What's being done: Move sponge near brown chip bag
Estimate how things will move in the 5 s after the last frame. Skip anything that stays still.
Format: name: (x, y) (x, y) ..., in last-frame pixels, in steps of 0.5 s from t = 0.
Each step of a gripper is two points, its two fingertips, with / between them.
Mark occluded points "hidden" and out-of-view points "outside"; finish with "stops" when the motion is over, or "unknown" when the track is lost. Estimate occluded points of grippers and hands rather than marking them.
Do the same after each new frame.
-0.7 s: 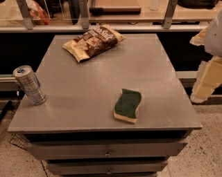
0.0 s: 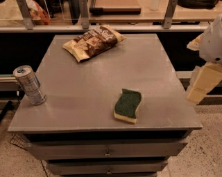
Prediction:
green and yellow sponge: (128, 106) (128, 106) (128, 106) (128, 106) (127, 105) (128, 101) (131, 93) (131, 89) (128, 87) (118, 75) (112, 61)
robot gripper with yellow fingers: (190, 103)/(189, 47) (169, 110)/(175, 59) (148, 117)/(161, 72) (136, 122)/(148, 79) (129, 120)/(137, 87) (127, 114)/(130, 91) (131, 105)/(134, 84) (131, 102)/(134, 80) (128, 99)/(130, 78) (118, 86)/(120, 68) (112, 71)/(115, 55)

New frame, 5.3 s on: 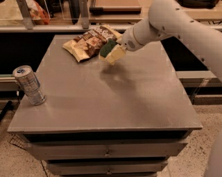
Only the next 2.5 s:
green and yellow sponge: (109, 52) (110, 50) (111, 48) (112, 48) (114, 49) (114, 50)
robot gripper with yellow fingers: (109, 60)/(111, 46) (109, 59)/(112, 45) (110, 57)/(112, 43) (111, 57)/(114, 41) (113, 60)/(118, 39) (114, 63)/(120, 37)

